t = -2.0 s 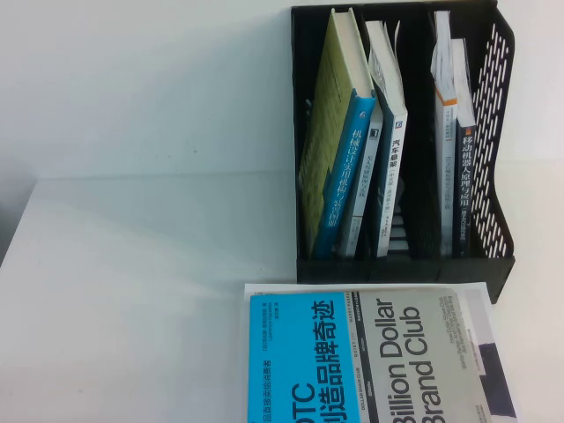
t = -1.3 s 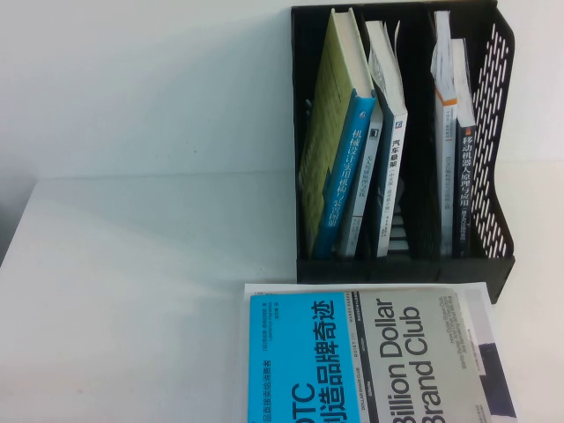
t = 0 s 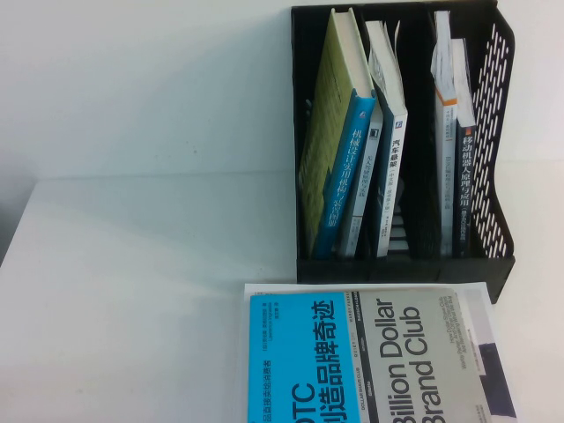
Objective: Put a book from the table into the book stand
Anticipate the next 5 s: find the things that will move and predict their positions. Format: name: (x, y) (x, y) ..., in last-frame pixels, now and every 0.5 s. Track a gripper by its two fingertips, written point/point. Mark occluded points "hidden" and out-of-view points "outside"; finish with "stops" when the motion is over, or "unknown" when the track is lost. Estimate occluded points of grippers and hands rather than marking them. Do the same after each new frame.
blue and silver DTC book: (363, 364) (363, 364) (363, 364) (363, 364) (363, 364) (363, 364) (363, 364) (363, 364) (363, 364) (363, 364) (333, 360)
robot's left gripper: outside outside outside outside outside outside (136, 336)/(136, 336) (226, 336)/(226, 336) (244, 340)/(257, 316) (244, 353)/(258, 328) (234, 360)/(252, 327)
robot's right gripper: outside outside outside outside outside outside outside (508, 403)/(508, 403) (496, 353)/(496, 353) (486, 387)/(486, 387) (442, 368)/(442, 368)

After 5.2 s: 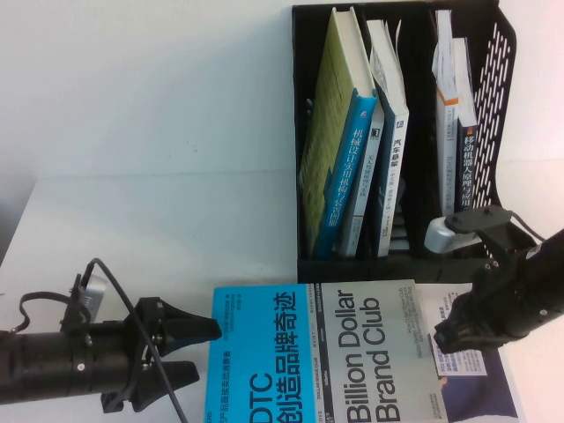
blue and silver DTC book: (322, 358) (311, 357) (292, 357) (271, 356) (263, 337) (254, 290) (238, 205) (221, 149) (212, 145) (210, 160) (230, 131)
black book: (464, 148) (464, 148) (464, 148) (464, 148) (464, 148) (464, 148) (471, 146) (485, 144) (494, 145) (478, 146) (485, 146)
robot's left gripper: (220, 356)/(238, 319) (226, 368)/(243, 332) (237, 382)/(250, 344) (235, 369)/(244, 349) (236, 340)/(241, 330) (217, 286)/(221, 277) (179, 168)/(186, 160) (152, 96)/(160, 84) (147, 92)/(156, 81) (151, 111)/(160, 101) (154, 106)/(161, 92)
robot's right gripper: (441, 342)/(442, 342) (445, 366)/(445, 366) (409, 377)/(409, 377) (386, 377)/(386, 376) (478, 300)/(478, 300) (518, 224)/(518, 224) (432, 185)/(433, 185) (506, 143)/(506, 143) (444, 127)/(444, 127) (422, 122)/(422, 122) (478, 75)/(478, 75)

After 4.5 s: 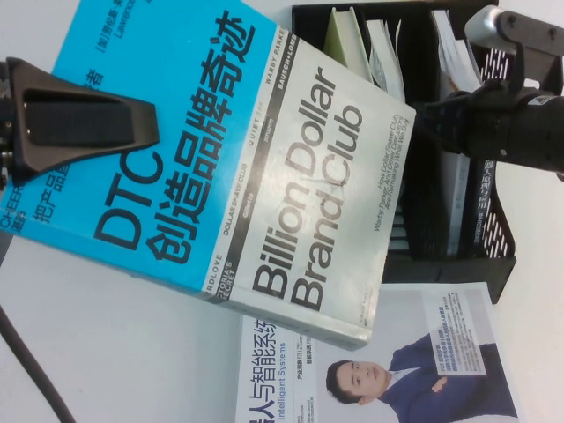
blue and silver DTC book: (210, 160) (230, 131) (273, 121) (352, 137) (340, 126) (360, 121) (384, 121) (388, 136) (387, 155) (390, 157) (393, 159)
green hardcover book with teal spine: (336, 137) hidden hidden (334, 137) (320, 135) (310, 134) stops
robot's left gripper: (151, 111)/(160, 101) (154, 106)/(161, 92) (230, 16)/outside (339, 48)/(359, 33) (301, 39)/(321, 25) (374, 55)/(397, 44) (453, 36)/(479, 32) (458, 65)/(481, 63) (462, 84)/(485, 79) (434, 39)/(487, 26) outside
robot's right gripper: (422, 122)/(422, 122) (478, 75)/(478, 75) outside outside outside outside outside outside outside outside outside

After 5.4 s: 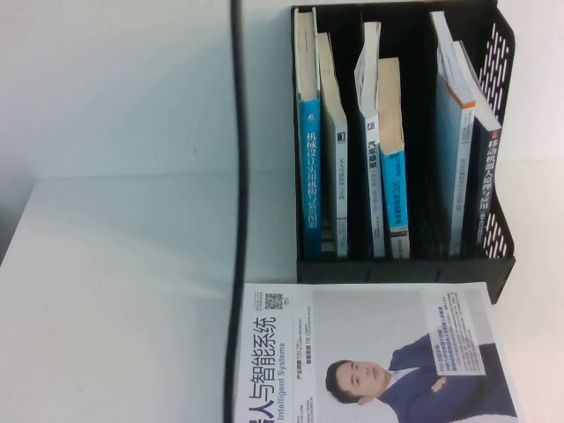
robot's left gripper: outside outside (80, 272)/(80, 272) (102, 350)/(102, 350) outside outside outside outside stops

